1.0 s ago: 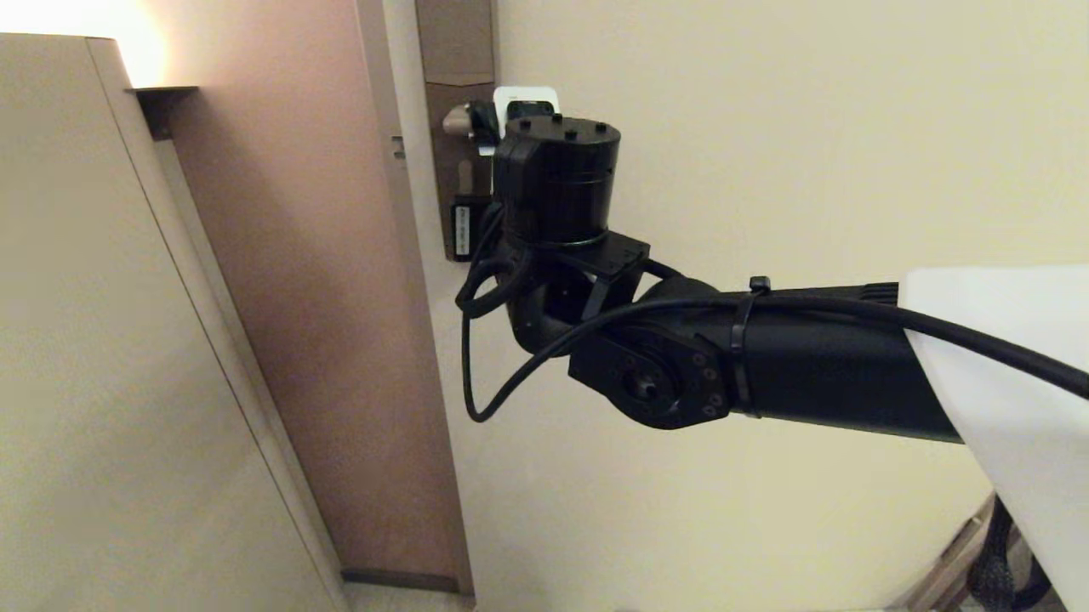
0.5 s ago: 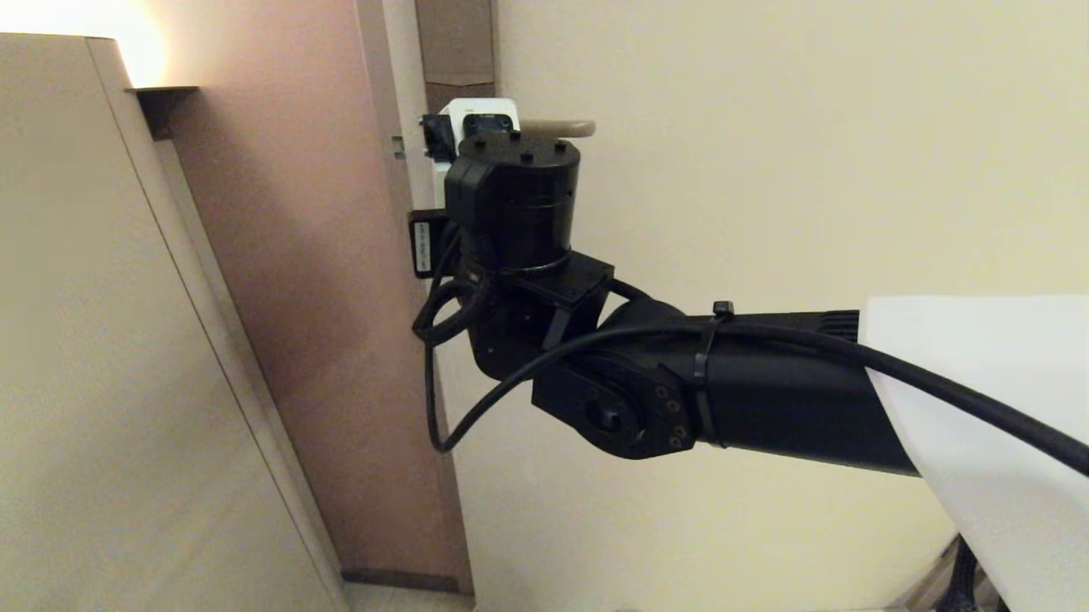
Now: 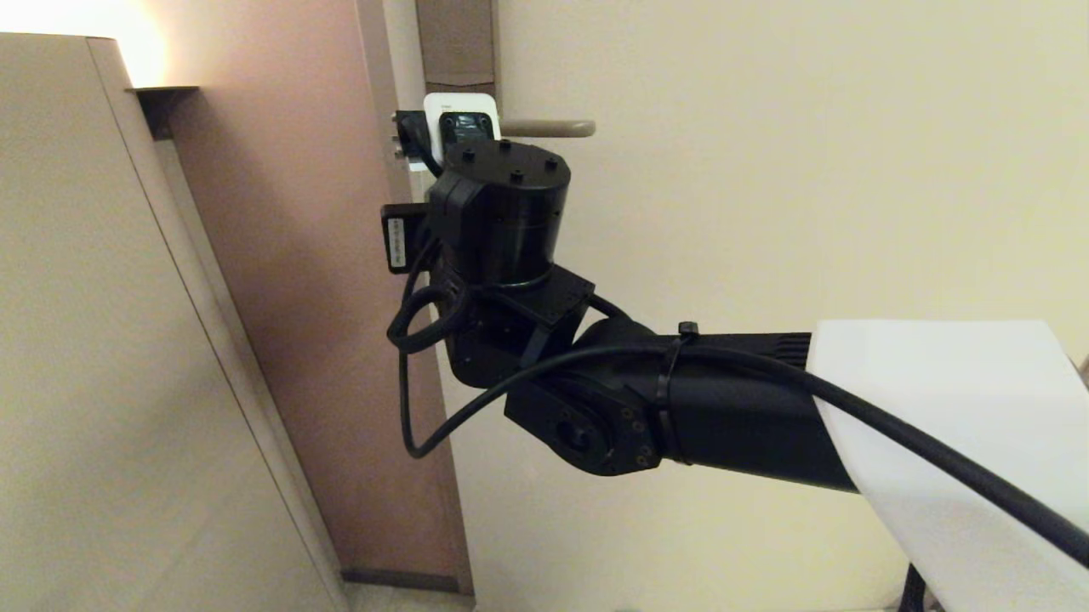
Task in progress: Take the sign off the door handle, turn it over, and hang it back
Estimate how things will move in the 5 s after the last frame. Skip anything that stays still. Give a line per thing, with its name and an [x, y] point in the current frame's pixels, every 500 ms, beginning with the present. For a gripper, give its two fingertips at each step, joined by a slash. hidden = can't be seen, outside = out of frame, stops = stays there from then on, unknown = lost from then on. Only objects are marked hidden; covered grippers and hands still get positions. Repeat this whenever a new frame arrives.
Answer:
robot's right gripper: [440, 181]/[442, 181] [423, 216]/[425, 216] [429, 228]/[431, 228] [447, 190]/[450, 190] [472, 178]/[474, 178] [479, 195]/[481, 195] [545, 247]/[547, 246] [743, 301]/[745, 301] [992, 362]/[994, 361] outside outside

